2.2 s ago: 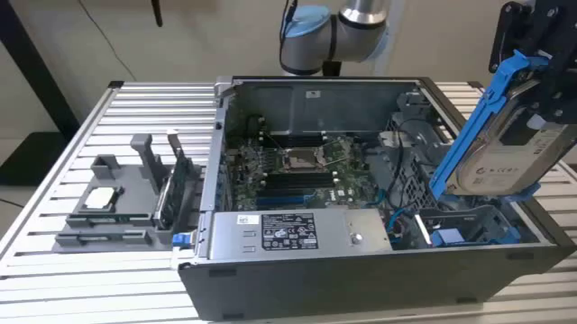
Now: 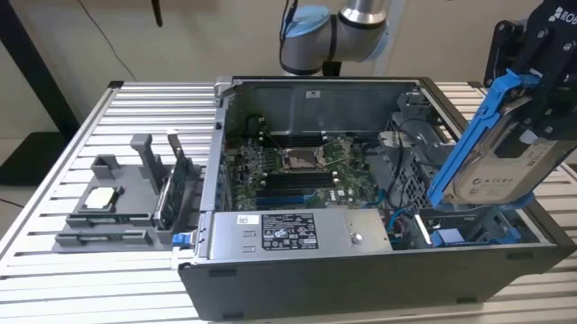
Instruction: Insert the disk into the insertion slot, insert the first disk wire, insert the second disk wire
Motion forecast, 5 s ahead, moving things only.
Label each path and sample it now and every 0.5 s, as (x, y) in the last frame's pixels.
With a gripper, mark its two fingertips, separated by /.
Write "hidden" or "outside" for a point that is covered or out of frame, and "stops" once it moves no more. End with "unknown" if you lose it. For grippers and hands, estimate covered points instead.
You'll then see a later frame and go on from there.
hard disk in blue caddy: (503, 146) (501, 149) (498, 153) (496, 157) (494, 160) (490, 167) (486, 173) (482, 177) (479, 180) (477, 183) (474, 187)
gripper: (490, 139)/(504, 154) (493, 145)/(508, 160) (490, 147)/(504, 162) (488, 150)/(501, 165) (485, 153)/(498, 168) (484, 158)/(497, 173) (482, 164)/(494, 179) (478, 168)/(490, 183) (476, 172)/(487, 187) (474, 175)/(486, 190) (471, 179)/(482, 194)

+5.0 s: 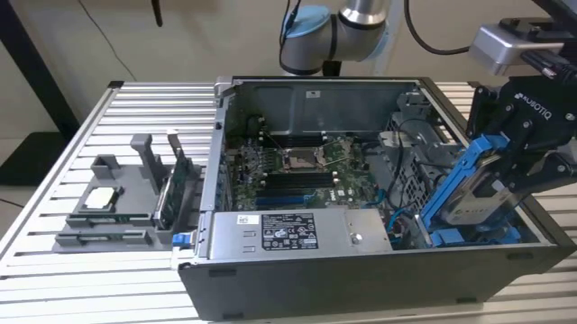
hard disk in blue caddy: (474, 187) (471, 190) (468, 193) (460, 214) (455, 228) (453, 232) (451, 235) stops
gripper: (471, 179)/(482, 194) (467, 183)/(478, 198) (463, 182)/(473, 197) (462, 182)/(472, 197) (462, 177)/(476, 198) (462, 175)/(476, 195) (458, 168)/(471, 188) (456, 165)/(469, 185) (456, 164)/(467, 184) (455, 163)/(466, 182) (456, 164)/(464, 178)

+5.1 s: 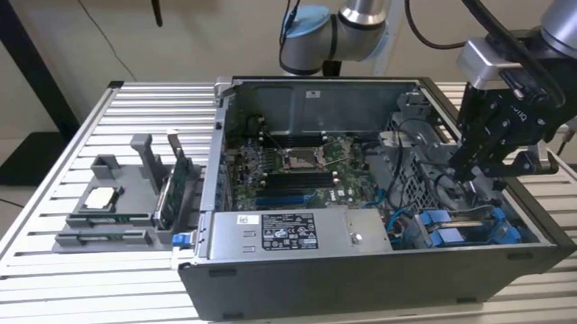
gripper: (456, 164)/(464, 178) (458, 168)/(462, 175) (458, 169)/(461, 175) (457, 172)/(461, 178) (456, 176)/(459, 182) (459, 179)/(462, 185) (463, 184)/(467, 190) (463, 189)/(467, 195) (467, 193)/(471, 199) (471, 196)/(474, 201) (473, 198)/(477, 204)

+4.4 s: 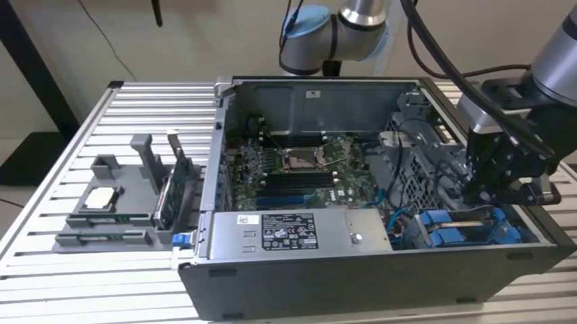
gripper: (470, 195)/(474, 201) (473, 198)/(477, 203) (475, 200)/(478, 206) (475, 202)/(479, 208) (476, 203)/(479, 209) (476, 204)/(480, 210) stops

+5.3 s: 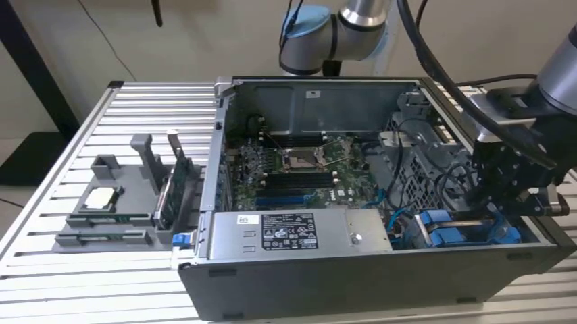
gripper: (475, 202)/(482, 213) (482, 193)/(489, 205) (489, 184)/(496, 196) (491, 181)/(498, 193) (493, 179)/(501, 190) (495, 176)/(503, 187) (497, 174)/(505, 184) (500, 175)/(508, 185) (499, 176)/(507, 187) (496, 178)/(503, 187) (496, 180)/(499, 185)

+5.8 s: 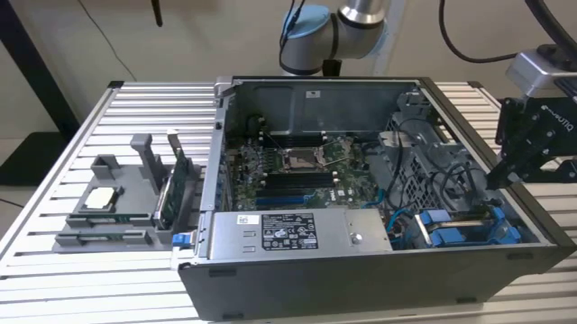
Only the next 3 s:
gripper: (495, 181)/(498, 185) (498, 175)/(501, 179) (491, 173)/(494, 177) (480, 173)/(482, 177) (472, 174)/(475, 177) (466, 178)/(468, 182) (464, 180)/(466, 184)

